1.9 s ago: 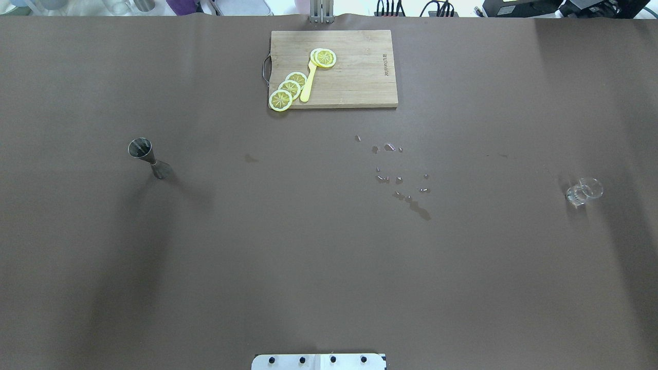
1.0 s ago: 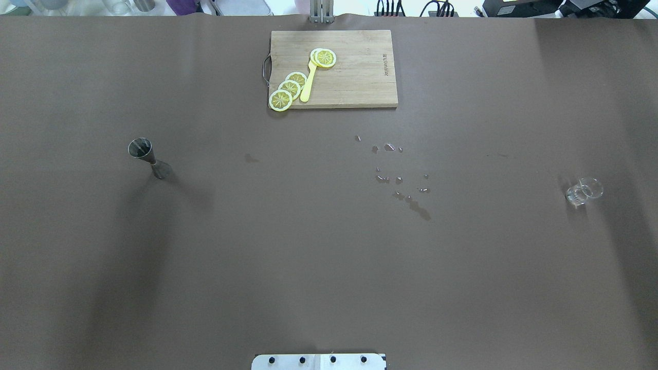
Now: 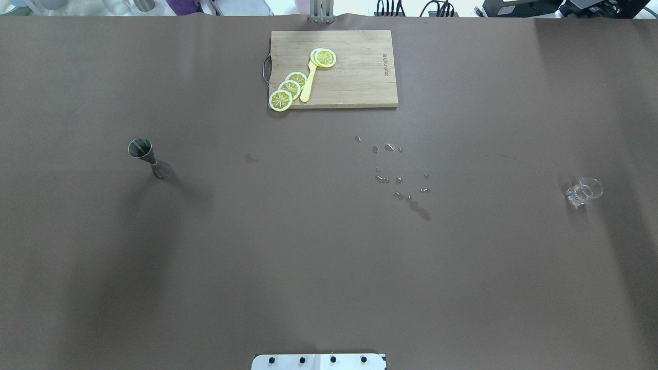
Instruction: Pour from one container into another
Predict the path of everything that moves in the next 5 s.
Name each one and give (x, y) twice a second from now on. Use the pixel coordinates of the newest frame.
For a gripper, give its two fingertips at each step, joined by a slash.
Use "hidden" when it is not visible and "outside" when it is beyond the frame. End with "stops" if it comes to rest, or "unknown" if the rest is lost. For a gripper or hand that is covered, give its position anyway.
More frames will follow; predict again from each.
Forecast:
robot's left gripper: outside outside outside outside/(17, 70) (37, 56)/(79, 48) (100, 60)/(140, 49) (138, 68)/(179, 57) (153, 76)/(197, 70) (133, 93)/(178, 89) (110, 97)/(157, 93) (104, 110)/(150, 106)

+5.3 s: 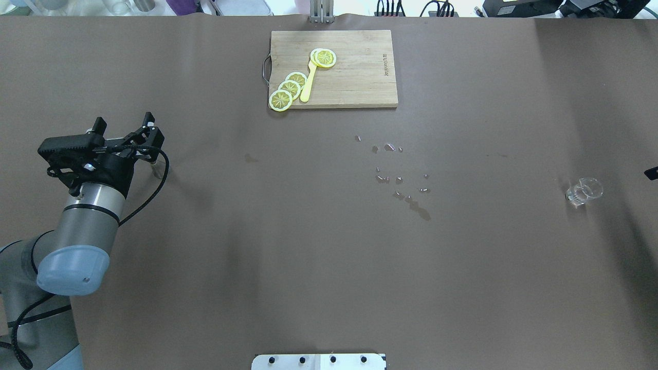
robot's left gripper: (105, 118)/(150, 114) (111, 130)/(153, 125) (118, 137)/(159, 131) (123, 142)/(162, 136) (127, 144)/(166, 139) (129, 147)/(167, 141) (130, 149)/(168, 143) (133, 154)/(171, 148) (133, 156)/(170, 150) (135, 156)/(171, 150) (147, 150)/(161, 148)
robot's right gripper: (647, 175)/outside (643, 181)/(657, 155) (643, 190)/(656, 166) (613, 197)/(628, 174) (596, 198)/(612, 175) (589, 199)/(607, 175) (579, 201)/(597, 178) (572, 201)/(590, 178) (573, 200)/(591, 176) (572, 198)/(590, 174) (569, 194)/(588, 171)

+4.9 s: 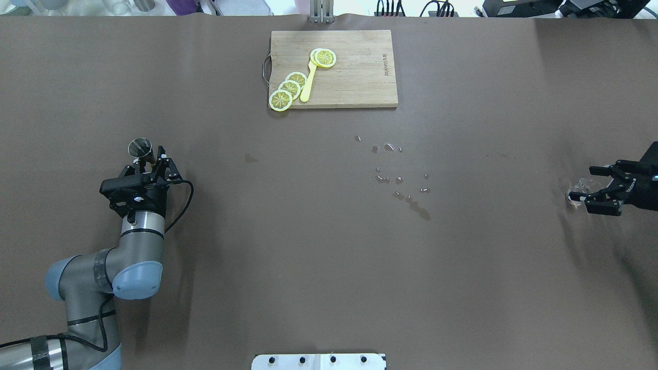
steel jigger: (149, 158) (149, 157) (149, 153) (151, 150) (154, 146) (160, 141) (175, 141) (203, 145) (236, 150) (278, 145) (309, 135)
clear glass measuring cup: (584, 192) (584, 192) (582, 190) (581, 189) (581, 188) (582, 187) (579, 187) (561, 170) (535, 143) (510, 129) (494, 128)
robot's left gripper: (143, 152)/(165, 148) (148, 150)/(160, 148) (150, 149)/(159, 148) (152, 147)/(161, 146) (157, 143)/(166, 141) (165, 138)/(174, 136) (173, 137)/(182, 136) (199, 144)/(209, 146) (233, 151)/(242, 155) (276, 149)/(283, 155) (308, 138)/(312, 147)
robot's right gripper: (569, 195)/(588, 171) (567, 196)/(586, 172) (562, 197)/(580, 174) (561, 197)/(578, 174) (561, 196)/(577, 176) (562, 193)/(572, 180) (561, 192)/(570, 180) (546, 187)/(554, 173) (513, 155)/(520, 140) (490, 142)/(497, 125) (476, 148)/(482, 130)

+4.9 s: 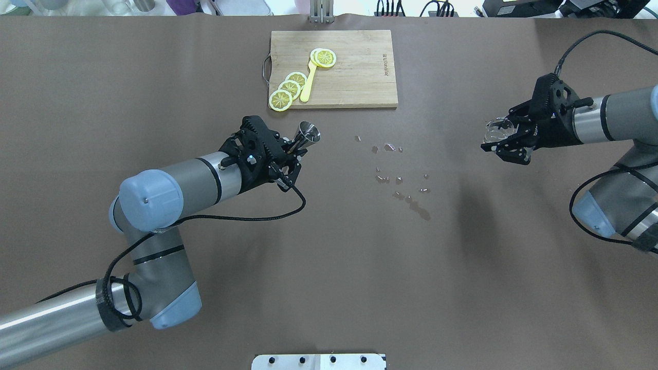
steel jigger: (301, 140) (326, 125) (341, 123) (354, 132) (364, 139) (370, 142) stops
clear glass measuring cup: (500, 131) (480, 121) (459, 110) (438, 111) (423, 113) (415, 117) (405, 132) (398, 142) (396, 141) (394, 139) (393, 137)
robot's left gripper: (300, 143)/(305, 151) (323, 129)/(327, 138) (340, 128)/(342, 137) (354, 131)/(356, 140) (367, 146)/(369, 155) (371, 148)/(373, 157) stops
robot's right gripper: (481, 147)/(486, 129) (465, 142)/(470, 123) (446, 134)/(451, 114) (426, 135)/(432, 115) (415, 137)/(420, 117) (411, 143)/(416, 123) (406, 158)/(410, 138) (402, 165)/(405, 145) stops

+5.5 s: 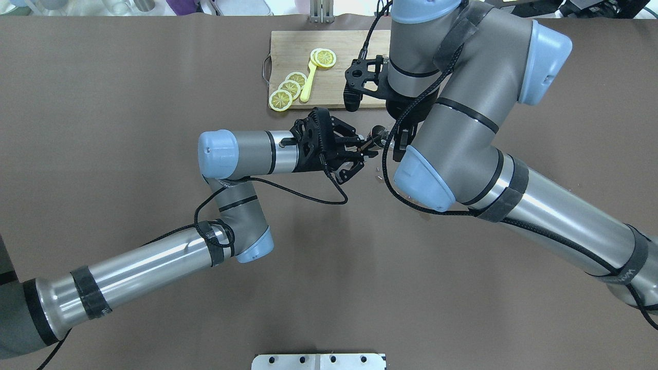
steel jigger: (372, 140) (372, 140) (372, 141) (370, 142) (369, 143) (369, 143) (369, 144) (366, 144) (350, 141) (309, 131) (260, 122)
clear glass measuring cup: (392, 135) hidden hidden hidden (391, 134) (397, 134) (412, 130) (448, 133) (490, 140) (533, 149) (570, 160)
robot's left gripper: (375, 145)/(377, 154) (375, 146)/(378, 154) (373, 147)/(375, 156) (370, 148)/(372, 157) (370, 148)/(372, 157) (371, 148)/(373, 157) (371, 149)/(373, 158) (370, 148)/(372, 157) (354, 150)/(357, 159) (319, 140)/(323, 148) (270, 125)/(276, 132)
robot's right gripper: (400, 162)/(403, 142) (399, 161)/(402, 141) (401, 161)/(403, 140) (401, 159)/(403, 138) (397, 154)/(399, 134) (402, 156)/(404, 135) (414, 154)/(416, 132) (446, 158)/(449, 135) (484, 165)/(487, 143) (527, 172)/(529, 151) (554, 177)/(556, 158)

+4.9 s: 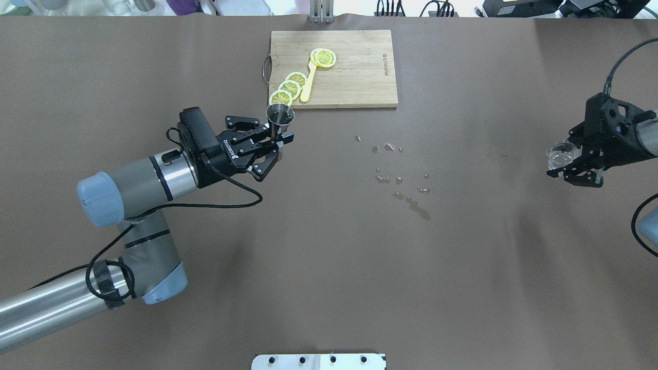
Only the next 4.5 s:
steel jigger: (280, 123) (212, 120) (160, 115) (125, 112) (109, 112) (93, 114) (76, 118) (61, 124) (53, 130) (50, 136)
clear glass measuring cup: (563, 156) (585, 169) (603, 179) (616, 186) (620, 188) (619, 187) (616, 184) (607, 181) (599, 180) (595, 180)
robot's left gripper: (287, 127)/(292, 135) (225, 121)/(231, 128) (161, 114)/(170, 118) (133, 111)/(143, 113) (114, 109)/(125, 109) (94, 110)/(104, 109) (78, 114)/(88, 112) (58, 120)/(68, 117) (52, 125)/(62, 121) (49, 131)/(58, 127)
robot's right gripper: (548, 174)/(550, 155) (566, 183)/(569, 164) (587, 190)/(589, 171) (596, 197)/(599, 178) (602, 201)/(606, 182) (600, 196)/(605, 179) (596, 193)/(601, 176) (588, 189)/(593, 172) (581, 188)/(586, 171) (577, 188)/(581, 171)

